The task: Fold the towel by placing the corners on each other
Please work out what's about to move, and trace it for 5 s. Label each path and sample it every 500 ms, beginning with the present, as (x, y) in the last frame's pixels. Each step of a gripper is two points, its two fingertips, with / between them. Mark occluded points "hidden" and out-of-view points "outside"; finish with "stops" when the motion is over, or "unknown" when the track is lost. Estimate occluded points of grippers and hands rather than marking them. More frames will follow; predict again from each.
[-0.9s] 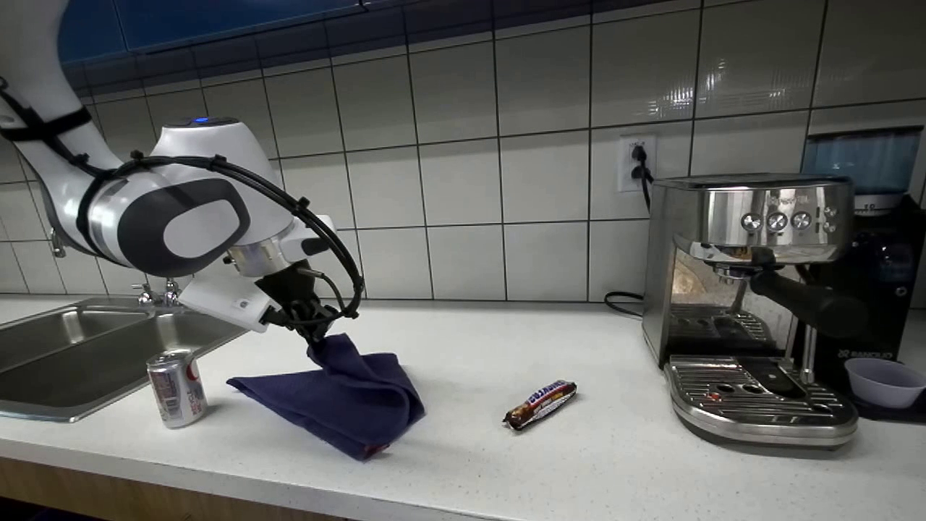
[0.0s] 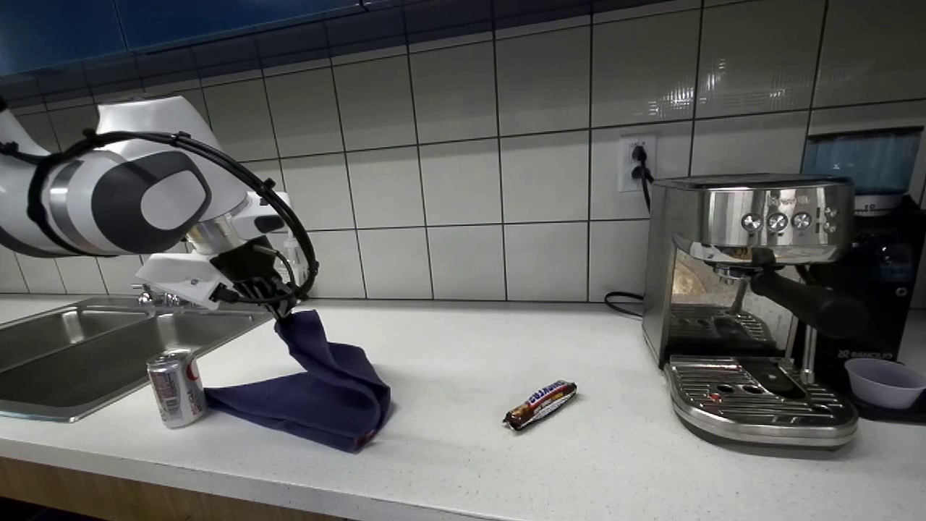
dark blue towel: (314, 391) (303, 388) (298, 388) (295, 389) (295, 392) (296, 395) stops
gripper: (288, 323)/(287, 323) (270, 321)/(269, 320) (262, 323)/(261, 322) (256, 324)/(255, 324) (254, 326)/(248, 324) (264, 326)/(233, 320) (272, 324)/(232, 315) (285, 324)/(247, 313) (300, 323)/(263, 311) (316, 321)/(281, 308) (336, 320)/(302, 305)

